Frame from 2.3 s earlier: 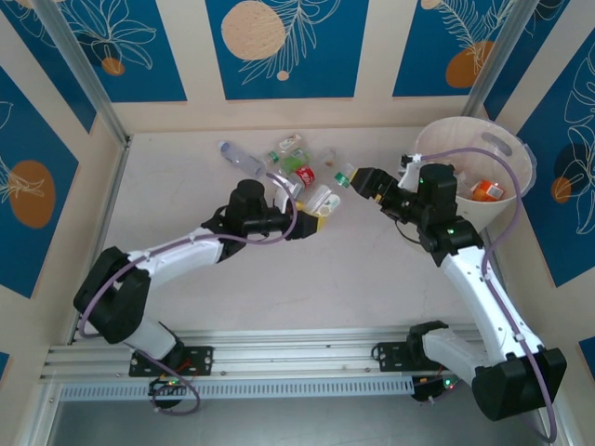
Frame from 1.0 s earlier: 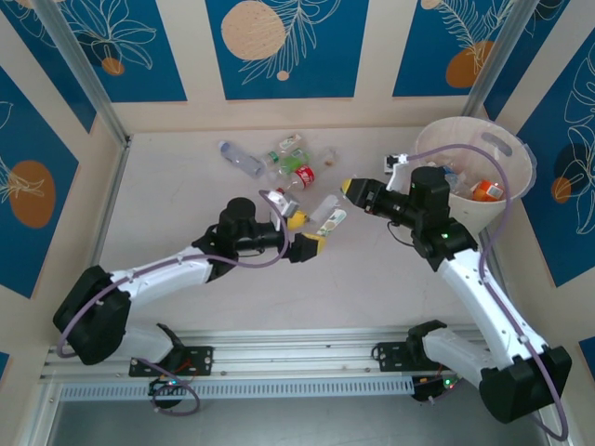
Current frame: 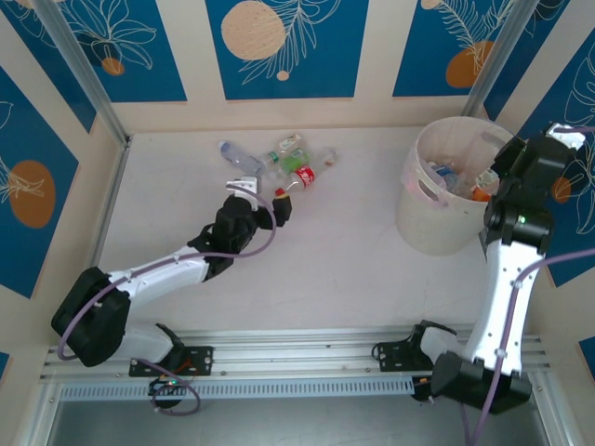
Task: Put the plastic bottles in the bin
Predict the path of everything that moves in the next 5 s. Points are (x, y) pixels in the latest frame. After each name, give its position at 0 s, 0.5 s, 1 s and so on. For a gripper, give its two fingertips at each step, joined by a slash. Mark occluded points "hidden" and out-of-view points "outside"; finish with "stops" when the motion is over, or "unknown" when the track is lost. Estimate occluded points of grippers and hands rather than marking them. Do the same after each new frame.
clear square bottle with green cap: (489, 178) hidden hidden (486, 195) (486, 195) (486, 195) (486, 195) (486, 195) (486, 195) (486, 195) hidden
bluish water bottle with white cap: (243, 160) (243, 160) (243, 160) (243, 160) (243, 160) (244, 161) (235, 174) (265, 153) (289, 157) (308, 170) (361, 162)
robot's left gripper: (250, 192)/(282, 193) (230, 193)/(262, 185) (222, 175)/(250, 160) (240, 168)/(262, 149) (237, 168)/(255, 150) (240, 172)/(252, 161) (235, 184)/(245, 176) (260, 166)/(269, 164) (294, 177)/(298, 180) (305, 184)/(309, 189) (304, 180)/(313, 194)
robot's right gripper: (529, 149)/(544, 160) (490, 154)/(524, 181) (399, 134)/(433, 142) (319, 165)/(347, 164) (320, 172)/(348, 174) (326, 175)/(355, 179) (330, 176)/(360, 181) (330, 167)/(356, 177) (309, 156)/(326, 161) (304, 152)/(315, 155) (311, 157)/(321, 158)

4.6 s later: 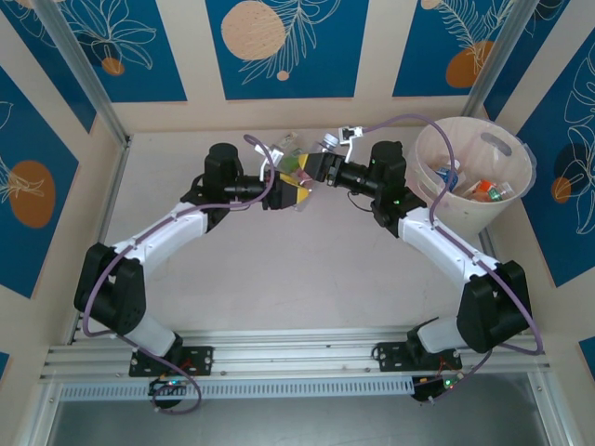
bluish water bottle with white cap: (312, 173) (373, 160) (433, 147) (477, 138) (457, 146) (449, 151) hidden (451, 151) stops
Coca-Cola bottle with red label: (308, 173) (308, 173) (308, 173) (308, 173) (308, 173) (308, 173) (308, 173) (308, 173) (305, 170) (311, 171) (324, 155)
robot's left gripper: (305, 184)/(309, 190) (301, 180)/(312, 194) (284, 175)/(303, 188) (277, 172)/(299, 182) (275, 177)/(299, 184) (274, 181)/(301, 185) (271, 188)/(298, 190) (273, 187)/(298, 193) (283, 190)/(294, 194) (288, 198)/(295, 200) (307, 188)/(311, 190)
robot's right gripper: (304, 153)/(314, 155) (321, 155)/(333, 155) (424, 124)/(444, 128) (499, 116)/(519, 129) (459, 126)/(482, 145) (481, 126)/(510, 153) (372, 133)/(403, 139) (344, 142)/(376, 144) (351, 142)/(385, 144) (362, 143)/(394, 151) (365, 141)/(390, 157)

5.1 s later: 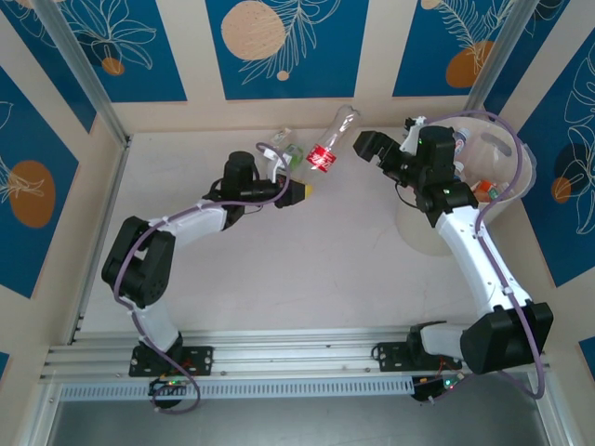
Coca-Cola bottle with red label: (326, 151) (334, 149) (336, 151) (402, 138) (468, 124) (503, 151) (480, 162) (475, 176) stops
robot's left gripper: (310, 184)/(314, 187) (319, 185)/(321, 187) (320, 187)/(323, 189) (311, 181)/(323, 191) (304, 177)/(320, 185) (303, 180)/(320, 186) (303, 182)/(320, 187) (303, 184)/(320, 188) (301, 184)/(319, 187) (298, 185)/(316, 186) (279, 165)/(306, 165)
robot's right gripper: (364, 138)/(388, 155) (340, 127)/(358, 141) (340, 125)/(349, 131) (370, 121)/(382, 125) (476, 106)/(496, 113) (520, 132)/(538, 144) (489, 144)/(506, 156) (469, 159)/(495, 178) (493, 143)/(521, 161) (467, 151)/(485, 161) (462, 137)/(495, 155)

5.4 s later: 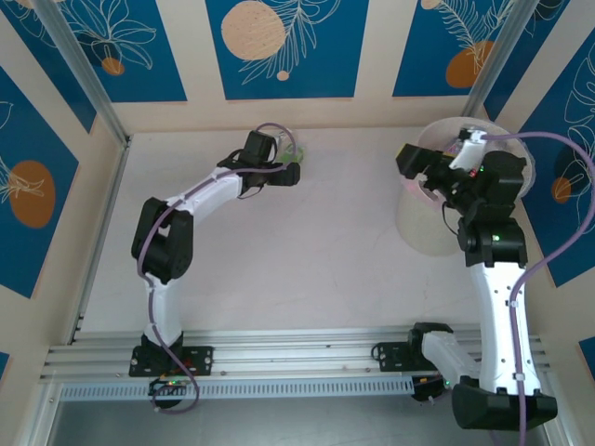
clear bottle with green label: (288, 160) (288, 160) (288, 161) (292, 164) (318, 154) (333, 156) (335, 158) (362, 144) (446, 153) (503, 172) (494, 183)
robot's left gripper: (264, 169)/(293, 170) (261, 173)/(283, 176) (274, 175)/(285, 177) (281, 185)/(288, 186) (310, 173)/(315, 175) (322, 178)/(328, 183) (325, 179)/(330, 184) (313, 174)/(332, 190) (293, 171)/(318, 184) (286, 169)/(313, 180) (277, 169)/(304, 176)
robot's right gripper: (411, 143)/(442, 154) (343, 162)/(373, 155) (349, 159)/(382, 152) (360, 151)/(394, 153) (354, 149)/(380, 164) (339, 141)/(357, 159) (340, 142)/(350, 152) (356, 136)/(368, 143) (459, 121)/(475, 130) (516, 159)/(532, 176) (506, 168)/(536, 197)

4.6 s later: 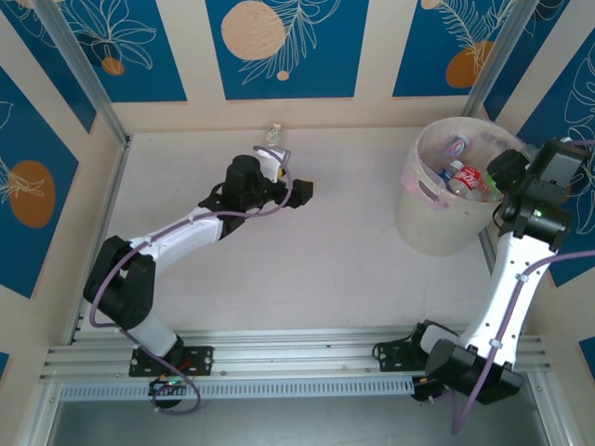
Coca-Cola bottle with red label: (475, 171) (475, 171) (474, 169) (473, 169) (473, 169) (473, 169) (473, 169) (473, 169) hidden hidden (419, 178)
clear bottle with green label: (502, 177) (493, 183) (492, 181) (492, 183) hidden hidden (494, 184) (494, 184) (494, 184) (479, 185) (437, 193)
small clear bottle with green neck band: (272, 141) (272, 141) (272, 141) (272, 141) (272, 141) (272, 141) (272, 141) (279, 140) (314, 129) (323, 114) (326, 126)
white bin with plastic liner: (462, 184) (462, 184) (462, 184) (462, 184) (462, 184) (462, 184) (462, 184) (462, 184) (462, 184) (452, 185) (425, 190)
robot's left gripper: (285, 169)/(311, 179) (273, 168)/(301, 174) (258, 168)/(286, 167) (257, 172)/(284, 169) (250, 154)/(278, 150) (252, 156)/(278, 156) (259, 159)/(273, 159) (266, 162)/(276, 163) (302, 150)/(312, 153) (301, 125)/(312, 129) (304, 158)/(314, 163)
robot's right gripper: (515, 166)/(531, 184) (508, 165)/(542, 195) (490, 145)/(525, 172) (478, 152)/(513, 177) (415, 144)/(450, 153) (385, 149)/(418, 151) (394, 152)/(431, 153) (395, 155)/(432, 158) (397, 155)/(433, 163) (385, 118)/(409, 135) (360, 106)/(377, 125)

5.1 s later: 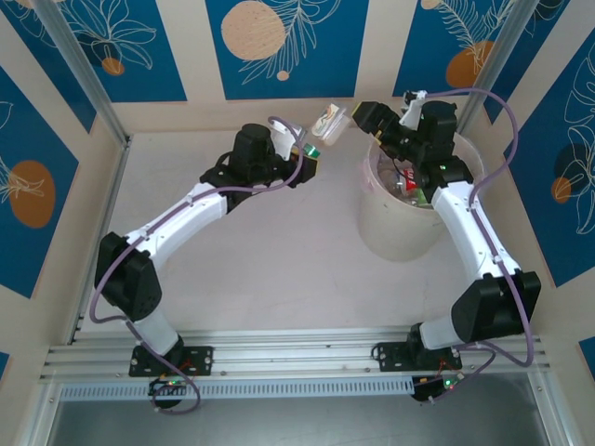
bluish water bottle with white cap: hidden hidden hidden (404, 158) (404, 158) (404, 158) (404, 158) (408, 158) (416, 157) (425, 156) (433, 154)
Coca-Cola bottle with red label: (419, 178) (419, 178) (421, 178) (421, 178) (421, 178) (421, 178) (421, 178) (423, 178) (429, 177) (435, 177) (442, 176)
clear bottle with green label: (428, 195) hidden (427, 196) (427, 196) (427, 196) (427, 196) (427, 196) (428, 196) (432, 196) (436, 195) (443, 194)
small clear bottle with green neck band: (326, 130) (346, 142) (389, 142) (416, 153) (408, 155) (410, 156) (413, 156) (415, 157) (417, 156) (420, 155) (426, 154)
white bin with plastic liner: (418, 190) (418, 190) (418, 190) (418, 190) (418, 190) (418, 190) (418, 190) (420, 190) (423, 190) (426, 190) (431, 189)
robot's left gripper: (307, 155)/(316, 160) (327, 158)/(335, 165) (331, 158)/(352, 182) (307, 163)/(333, 184) (317, 177)/(344, 185) (328, 182)/(354, 186) (333, 187)/(359, 190) (347, 183)/(372, 187) (265, 178)/(294, 175) (162, 204)/(195, 191) (152, 221)/(185, 214)
robot's right gripper: (360, 108)/(378, 128) (346, 117)/(370, 132) (394, 117)/(411, 125) (434, 125)/(448, 141) (439, 130)/(468, 155) (396, 108)/(428, 121) (403, 118)/(434, 135) (372, 117)/(405, 127) (304, 138)/(336, 137) (296, 192)/(325, 183) (339, 194)/(369, 188)

